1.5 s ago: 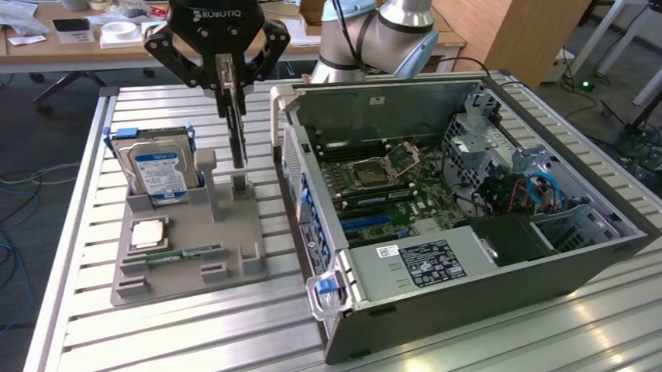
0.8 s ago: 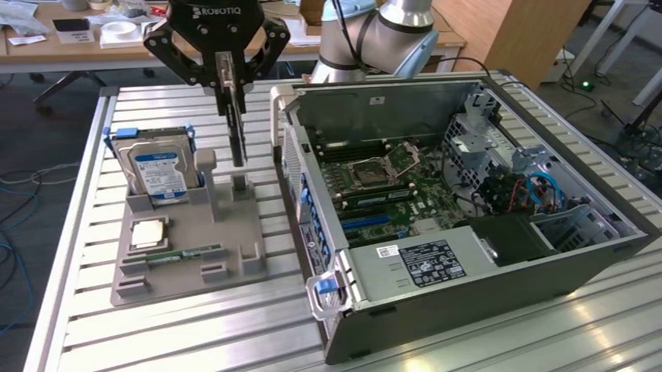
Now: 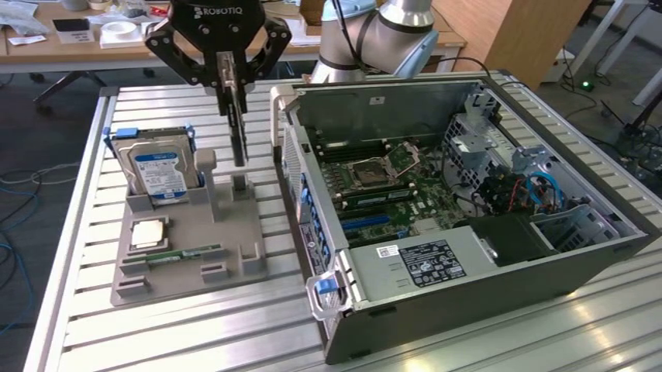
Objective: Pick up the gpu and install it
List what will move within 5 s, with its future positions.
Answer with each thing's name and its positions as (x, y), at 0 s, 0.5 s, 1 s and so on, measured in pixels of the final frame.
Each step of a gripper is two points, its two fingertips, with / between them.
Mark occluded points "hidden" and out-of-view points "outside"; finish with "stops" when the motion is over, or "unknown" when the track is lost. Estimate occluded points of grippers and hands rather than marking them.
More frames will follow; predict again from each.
graphics card: (235, 115) (240, 114) (244, 113) (249, 113) (254, 112) (262, 111) (274, 110) (282, 109) (294, 107) (302, 107) (311, 106)
gripper: (240, 112)/(226, 113) (243, 111)/(228, 113) (245, 111)/(230, 112) (249, 110)/(235, 111) (255, 109)/(241, 110) (266, 107)/(252, 109) (276, 106)/(262, 107) (285, 105)/(271, 106) (294, 104)/(281, 105) (303, 103)/(290, 104) (313, 101)/(300, 103)

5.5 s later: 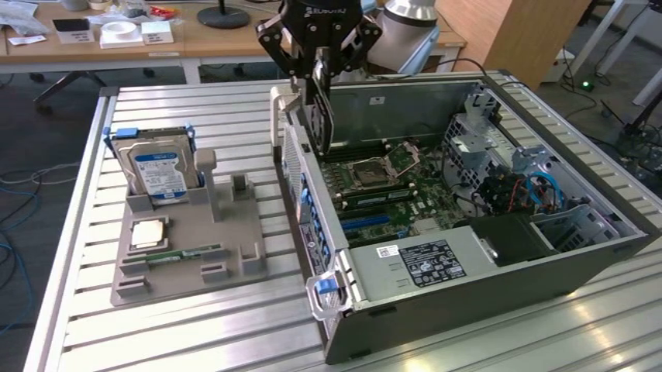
graphics card: (320, 105) (329, 104) (338, 103) (346, 101) (355, 100) (363, 100) (370, 99) (375, 98) (381, 97) (387, 96) (393, 95)
gripper: (321, 101)/(308, 102) (329, 100)/(317, 101) (337, 99)/(325, 100) (346, 98)/(334, 99) (354, 97)/(342, 98) (362, 96)/(350, 97) (369, 96)/(357, 97) (376, 95)/(365, 96) (383, 94)/(371, 95) (389, 93)/(378, 95) (395, 93)/(384, 94)

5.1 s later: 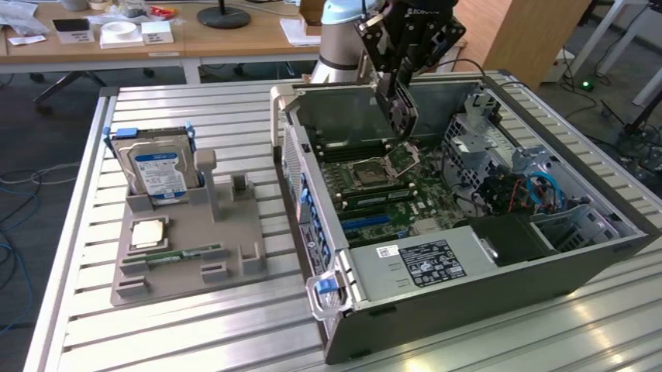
graphics card: (394, 95) (400, 94) (405, 94) (409, 93) (413, 92) (416, 92) (418, 91) (419, 91) (422, 90) (427, 89) (432, 89)
gripper: (396, 93)/(385, 94) (402, 92)/(391, 93) (407, 91)/(396, 93) (411, 91)/(400, 92) (415, 91)/(404, 92) (419, 90)/(408, 91) (421, 90)/(411, 91) (422, 90)/(411, 91) (424, 90)/(414, 91) (432, 89)/(422, 90) (439, 88)/(429, 90)

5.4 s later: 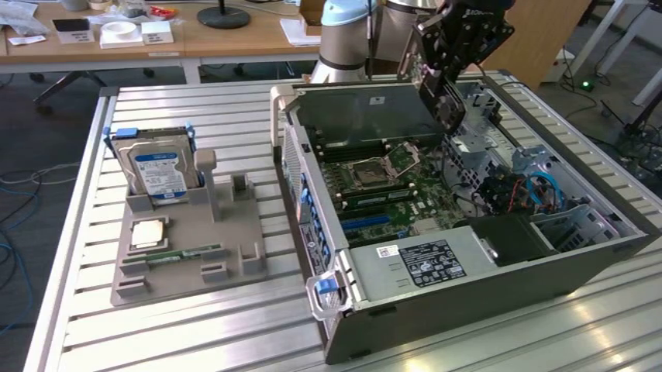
graphics card: (437, 88) (440, 88) (444, 87) (448, 86) (452, 85) (456, 85) (460, 84) (462, 83) stops
gripper: (442, 88)/(432, 89) (446, 88)/(436, 89) (450, 87)/(440, 89) (453, 87)/(444, 88) (459, 87)/(450, 88) (465, 86)/(455, 87) (469, 86)/(459, 87) (472, 85)/(463, 87) stops

